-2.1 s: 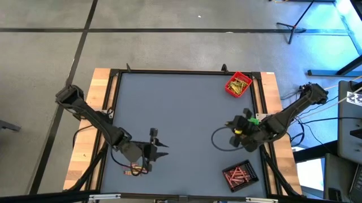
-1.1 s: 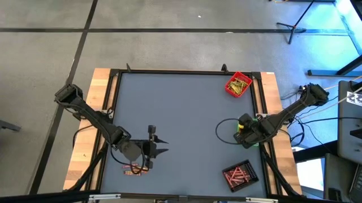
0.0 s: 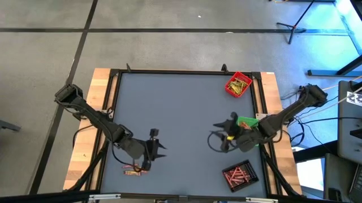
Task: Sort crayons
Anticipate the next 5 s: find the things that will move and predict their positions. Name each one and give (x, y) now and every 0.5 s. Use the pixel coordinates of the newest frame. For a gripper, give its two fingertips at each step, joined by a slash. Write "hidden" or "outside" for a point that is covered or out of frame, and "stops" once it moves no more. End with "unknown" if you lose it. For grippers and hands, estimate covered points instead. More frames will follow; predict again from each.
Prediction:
pink crayon: (131, 166) hidden hidden hidden (131, 166) (130, 165) (142, 161) (157, 157) (172, 152) (177, 149) (180, 148)
robot's left gripper: (168, 150)/(166, 155) (152, 161)/(151, 166) (144, 171)/(143, 176) (134, 165)/(135, 170) (126, 163)/(127, 168) (127, 164)/(127, 164) (130, 157)/(130, 157) (150, 153)/(150, 154) (172, 151)/(172, 152) (179, 150)/(179, 150) (181, 147)/(181, 147)
robot's right gripper: (212, 131)/(214, 125) (196, 140)/(198, 133) (195, 141)/(196, 134) (191, 138)/(191, 131) (191, 138)/(191, 131) (191, 138)/(191, 131) (191, 138)/(191, 131) (191, 146)/(191, 136) (191, 153)/(189, 141) (187, 153)/(185, 142) (178, 156)/(177, 148)

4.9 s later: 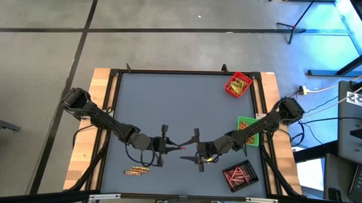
pink crayon: (179, 148) (183, 149) (204, 154) (218, 165) hidden hidden (238, 175) stops
robot's left gripper: (181, 147)/(181, 147) (181, 148)/(180, 150) (173, 151)/(172, 156) (172, 149)/(171, 154) (172, 148)/(171, 154) (172, 147)/(172, 153) (172, 147)/(172, 152) (154, 152)/(153, 156) (139, 164)/(139, 169) (140, 163)/(140, 168) (141, 162)/(141, 166)
robot's right gripper: (180, 157)/(179, 146) (178, 151)/(178, 149) (194, 154)/(194, 154) (225, 171)/(225, 171) (238, 175)/(238, 174) (232, 179)/(233, 172) (204, 150)/(205, 143) (191, 142)/(191, 136) (188, 141)/(188, 135) stops

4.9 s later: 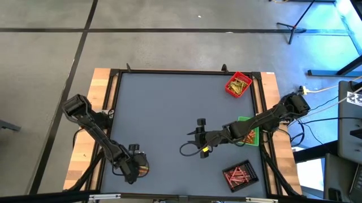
yellow crayon: (141, 168) hidden (167, 151) (181, 149) (183, 149) (195, 147) (221, 132) hidden hidden hidden (238, 86)
robot's left gripper: (141, 162)/(140, 167) (145, 159)/(145, 159) (166, 151)/(166, 151) (181, 148)/(181, 149) (183, 149)/(183, 149) (181, 150)/(180, 155) stops
robot's right gripper: (188, 141)/(187, 135) (187, 142)/(187, 136) (187, 154)/(186, 147) (185, 159)/(183, 145) (180, 153)/(180, 148) (185, 148)/(185, 147) (214, 132)/(214, 131) (228, 102)/(228, 101) (236, 85)/(236, 84) (236, 86)/(238, 85) (230, 90)/(236, 86)

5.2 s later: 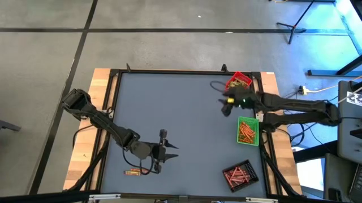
orange crayon: (139, 170) (139, 170) (139, 170) (139, 170) hidden hidden hidden (179, 143) (182, 144) (185, 146) hidden
robot's left gripper: (179, 149)/(178, 155) (169, 157)/(168, 163) (148, 169)/(147, 175) (147, 169)/(146, 174) (146, 168)/(145, 171) (150, 163)/(150, 163) (177, 156)/(177, 157) (185, 142)/(185, 143) (185, 143)/(185, 144) (184, 144)/(184, 147) (174, 141)/(175, 147)
robot's right gripper: (220, 99)/(223, 94) (204, 126)/(204, 119) (200, 132)/(199, 124) (200, 132)/(199, 124) (200, 132)/(199, 124) (200, 135)/(199, 128) (198, 143)/(195, 131) (188, 146)/(186, 134) (176, 148)/(175, 142) (179, 147)/(179, 146) (204, 142)/(204, 142)

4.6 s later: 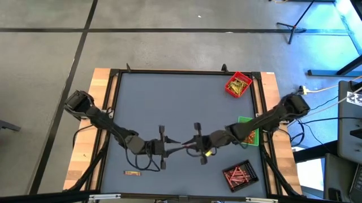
orange crayon: (186, 146) hidden hidden hidden hidden (245, 129) (245, 129) hidden hidden hidden hidden
pink crayon: (132, 174) (132, 174) (132, 174) (132, 174) (132, 174) (132, 174) (132, 174) (132, 174) (132, 178) (132, 183) (132, 188)
robot's left gripper: (183, 144)/(183, 148) (174, 140)/(175, 145) (174, 139)/(175, 145) (175, 138)/(176, 144) (177, 143)/(177, 149) (160, 161)/(158, 167) (136, 168)/(135, 173) (132, 168)/(132, 173) (132, 167)/(132, 172) (133, 168)/(133, 173) (133, 166)/(133, 168)
robot's right gripper: (182, 147)/(182, 146) (212, 139)/(212, 138) (242, 132)/(242, 132) (248, 134)/(250, 132) (218, 130)/(221, 125) (195, 140)/(197, 133) (194, 141)/(195, 135) (192, 139)/(192, 132) stops

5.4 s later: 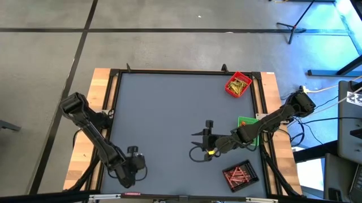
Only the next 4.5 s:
yellow crayon: hidden (163, 163) (177, 149) (179, 150) (184, 150) hidden hidden hidden hidden (238, 86)
robot's left gripper: (140, 168)/(140, 168) (163, 162)/(163, 162) (178, 150)/(178, 150) (180, 149)/(180, 149) (181, 150)/(180, 153) (177, 150)/(177, 153) (177, 151)/(176, 154) (177, 151)/(176, 154) (177, 151)/(176, 154) (178, 155)/(177, 159)
robot's right gripper: (191, 142)/(192, 135) (190, 152)/(189, 140) (183, 157)/(181, 146) (181, 155)/(181, 150) (181, 149)/(181, 148) (195, 122)/(195, 122) (221, 91)/(221, 90) (232, 78)/(233, 77) (235, 80)/(237, 78) (219, 92)/(224, 87)

